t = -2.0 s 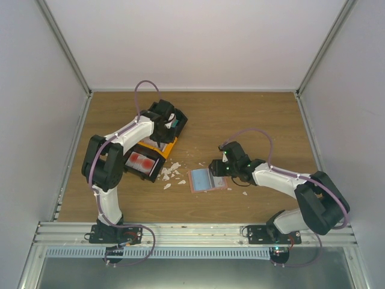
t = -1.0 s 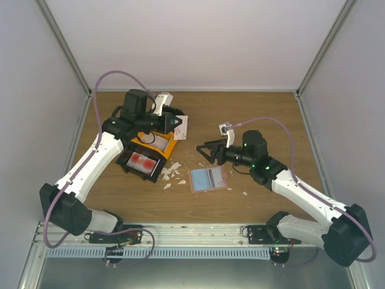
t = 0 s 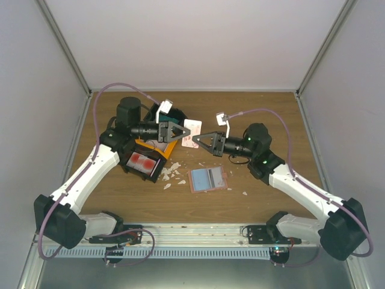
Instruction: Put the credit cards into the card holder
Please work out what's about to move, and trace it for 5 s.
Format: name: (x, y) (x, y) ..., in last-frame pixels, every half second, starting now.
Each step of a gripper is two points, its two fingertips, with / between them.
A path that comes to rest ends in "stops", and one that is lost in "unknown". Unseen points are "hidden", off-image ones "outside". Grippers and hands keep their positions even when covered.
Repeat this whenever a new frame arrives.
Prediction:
white patterned credit card: (191, 134) (188, 136) (190, 155) (198, 175) (202, 177) (204, 177) (205, 177) (206, 177) stops
robot's left gripper: (188, 132)/(189, 132) (187, 133)/(187, 133) (187, 162)/(187, 162) (198, 177)/(198, 176) (201, 177)/(201, 177) (202, 177)/(203, 177) (203, 177)/(203, 177) (204, 178)/(204, 178) stops
robot's right gripper: (193, 138)/(194, 138) (194, 140)/(198, 138) (211, 157)/(226, 156) (221, 179)/(235, 179) (221, 183)/(233, 182) (223, 183)/(232, 183) (224, 183)/(231, 182) (223, 183)/(231, 182) (222, 182)/(229, 182) stops

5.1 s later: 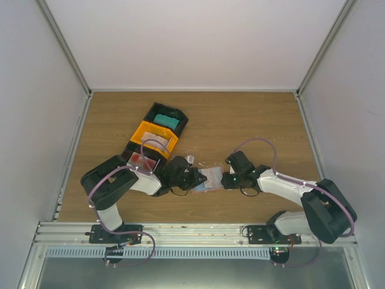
robot's left gripper: (206, 178)/(206, 178) (207, 178)/(207, 178) (207, 180)/(208, 180) (210, 180)/(210, 179) (211, 180)/(212, 179) (213, 179)/(216, 178) (212, 180)/(221, 177) (206, 183)/(219, 179) (199, 185)/(206, 183) (203, 184)/(206, 183) (206, 183)/(209, 183)

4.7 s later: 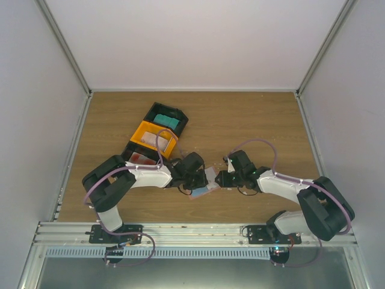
teal credit card: (167, 122) (167, 122) (167, 122) hidden (167, 122) (160, 135) (158, 138) (158, 138) (166, 140) stops
joined black and yellow card bins: (153, 141) (153, 141) (153, 141) (153, 141) (153, 141) (147, 155) (146, 158) stops
robot's left gripper: (204, 183)/(208, 183) (206, 183)/(210, 182) (196, 153)/(210, 155) (171, 124)/(183, 124) (168, 122)/(176, 122) (165, 132)/(174, 133) (161, 133)/(170, 134) (162, 138)/(171, 139) (167, 139)/(173, 139) (172, 137)/(177, 137) (175, 140)/(179, 140)
robot's right gripper: (216, 180)/(222, 180) (217, 182)/(223, 181) (222, 170)/(232, 170) (219, 166)/(231, 167) (211, 161)/(222, 161) (204, 159)/(214, 159) (198, 160)/(208, 159) (191, 160)/(201, 159) (177, 156)/(186, 154) (174, 154)/(182, 152) (177, 157)/(185, 155)

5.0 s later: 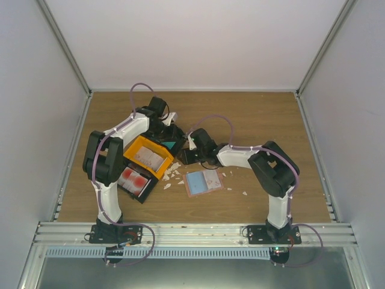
teal credit card: (166, 141) (167, 140) (168, 141) (168, 141) (168, 142) (168, 142) (169, 143) (170, 143) (172, 135) (175, 125) (195, 120)
robot's left gripper: (175, 140)/(180, 140) (167, 137)/(177, 138) (170, 139)/(176, 139) (176, 137)/(180, 138) (177, 143)/(182, 143) (175, 142)/(184, 143) (180, 144)/(185, 145) (181, 143)/(184, 144) (181, 141)/(181, 141) (176, 122)/(176, 122) (189, 117)/(189, 117)
robot's right gripper: (178, 157)/(185, 155) (179, 153)/(187, 152) (177, 156)/(185, 154) (177, 156)/(185, 154) (180, 154)/(188, 153) (185, 154)/(193, 153) (186, 155)/(194, 153) (186, 155)/(194, 153) (187, 154)/(195, 153) (197, 138)/(207, 137) (209, 130)/(217, 127)

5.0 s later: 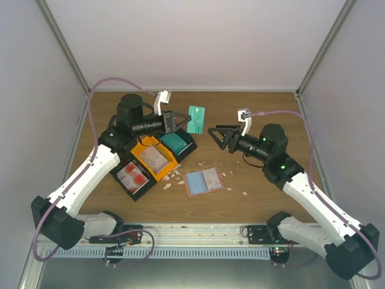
teal credit card: (196, 120) (204, 126) (207, 134) (211, 157) (211, 177) (209, 178) (207, 180) (205, 181) stops
robot's left gripper: (190, 118)/(190, 118) (198, 124)/(198, 124) (194, 126)/(198, 126) (187, 165)/(195, 165) (184, 183)/(191, 181) (184, 186)/(189, 185) (186, 186)/(189, 185) stops
robot's right gripper: (209, 130)/(217, 127) (206, 127)/(209, 127) (210, 129)/(210, 129) (214, 166)/(215, 166) (211, 176)/(211, 176) (210, 178)/(210, 178) (207, 179)/(208, 179) (205, 180)/(207, 180) (202, 181)/(203, 182) stops

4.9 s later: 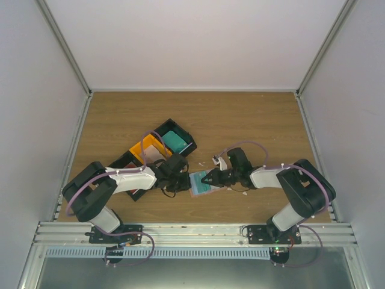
robot's left gripper: (188, 186)/(191, 186) (188, 186)/(191, 186) (188, 187)/(191, 186) (189, 187)/(191, 186) (189, 187)/(192, 186) (188, 187)/(192, 186) (192, 185)/(196, 184) (194, 185)/(199, 184) (194, 186)/(198, 185) (196, 187)/(200, 186) (200, 186)/(204, 185)

